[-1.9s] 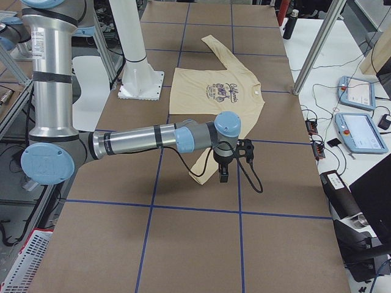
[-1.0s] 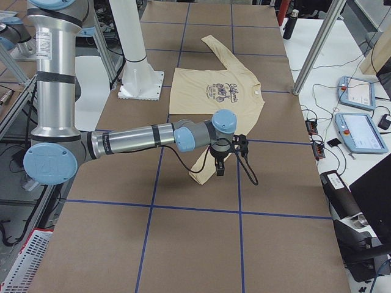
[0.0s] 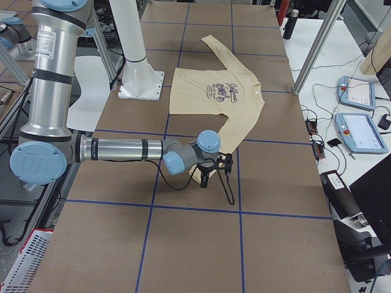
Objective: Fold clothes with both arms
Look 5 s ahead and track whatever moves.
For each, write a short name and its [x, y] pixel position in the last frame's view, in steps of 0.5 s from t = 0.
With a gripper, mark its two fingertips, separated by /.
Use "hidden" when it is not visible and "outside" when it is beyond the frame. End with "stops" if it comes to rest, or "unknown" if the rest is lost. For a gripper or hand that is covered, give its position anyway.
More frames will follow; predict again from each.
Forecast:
pale yellow long-sleeve shirt: [222, 101] [222, 101] [222, 101] [222, 101] [222, 101] [222, 101] [222, 99] [222, 96] [222, 93] [221, 91] [220, 88]
robot's right gripper: [206, 167]/[204, 184] [206, 170]/[203, 185] [208, 173]/[205, 188] [206, 173]/[203, 188] [204, 176]/[202, 186] [202, 179]/[201, 184] [204, 171]/[204, 171] [228, 130]/[228, 130] [240, 78]/[240, 78] [244, 52]/[244, 52] [237, 51]/[237, 52]

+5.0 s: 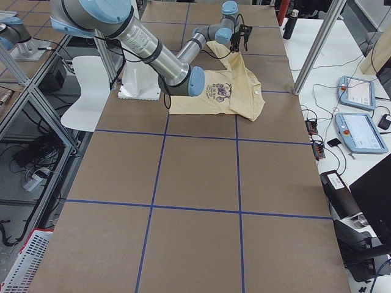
robot's left gripper: outside outside outside outside [224, 2]/[222, 6] [218, 23]/[216, 27] [214, 31]/[213, 35] [213, 33]/[212, 36] [212, 34]/[211, 37] stops
robot's right gripper: [237, 51]/[237, 52] [237, 50]/[237, 50] [235, 51]/[235, 51] [237, 48]/[234, 54] [241, 44]/[236, 55] [243, 57]/[238, 69] [242, 66]/[237, 78] stops

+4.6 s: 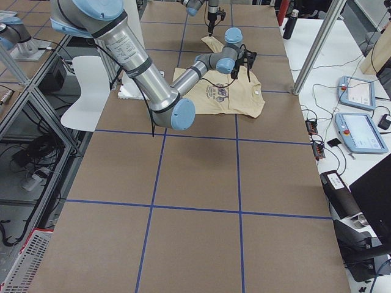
robot's left gripper: [211, 36]/[210, 38] [210, 37]/[210, 37] [209, 37]/[209, 37] [220, 42]/[220, 42] [234, 49]/[234, 49] [239, 63]/[239, 63] [232, 82]/[232, 82] [230, 90]/[230, 90] [229, 97]/[229, 97] [229, 102]/[231, 103] [228, 95]/[232, 96]
robot's right gripper: [242, 66]/[236, 79] [242, 66]/[236, 78] [242, 68]/[237, 81] [240, 84]/[235, 97] [235, 103]/[230, 116] [235, 119]/[231, 134] [237, 130]/[233, 145] [237, 134]/[233, 148] [237, 135]/[233, 150] [237, 135]/[233, 150] [236, 126]/[231, 140]

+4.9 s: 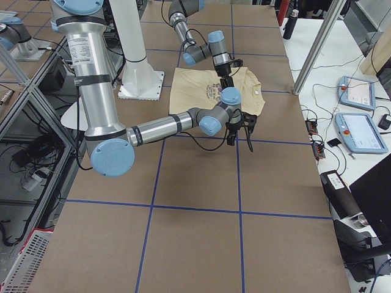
robot's left gripper: [229, 98]/[233, 98] [226, 78]/[228, 79] [226, 55]/[224, 57] [222, 48]/[220, 50] stops
robot's right gripper: [238, 130]/[233, 145] [222, 109]/[214, 121] [190, 104]/[181, 115] [176, 107]/[167, 117] [175, 107]/[167, 116] [175, 108]/[167, 116] [175, 108]/[167, 116] [174, 108]/[167, 116] [174, 108]/[167, 116] [174, 109]/[167, 116] [171, 113]/[171, 113]

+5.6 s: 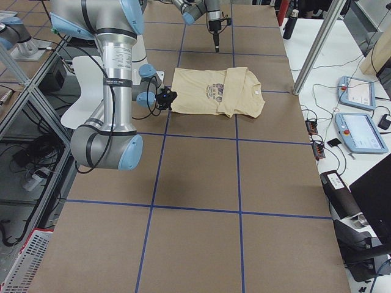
robot's left gripper: [215, 52]/[215, 54] [193, 58]/[195, 60] [179, 65]/[181, 67] [175, 67]/[177, 70] [175, 68]/[176, 70] [175, 68]/[176, 70] [176, 69]/[176, 69] [175, 66]/[175, 66] [170, 60]/[170, 60] [169, 55]/[169, 55] [194, 56]/[194, 56]
robot's right gripper: [171, 110]/[171, 110] [169, 108]/[169, 109] [169, 108]/[169, 108] [169, 108]/[169, 108] [169, 108]/[169, 108] [169, 108]/[169, 108] [169, 108]/[169, 108] [168, 108]/[168, 108] [160, 102]/[160, 102] [162, 99]/[162, 99] [188, 99]/[188, 99]

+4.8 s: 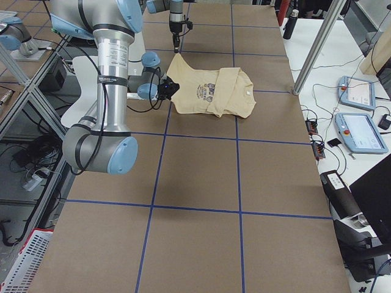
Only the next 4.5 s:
pale yellow long-sleeve shirt: [211, 90] [222, 91] [226, 92] [229, 92] stops
robot's left gripper: [178, 54]/[178, 54] [209, 56]/[209, 56] [227, 52]/[227, 52] [240, 55]/[240, 55] [246, 61]/[246, 61] [247, 65]/[247, 65] [245, 66]/[246, 66] [246, 64]/[247, 65] [247, 58]/[248, 59] [248, 56]/[249, 57]
robot's right gripper: [172, 99]/[172, 99] [206, 99]/[206, 99] [231, 102]/[231, 103] [246, 105]/[246, 105] [251, 112]/[251, 112] [252, 114]/[252, 115] [253, 113]/[251, 115] [256, 109]/[253, 113] [242, 102]/[237, 108] [222, 103]/[215, 110]

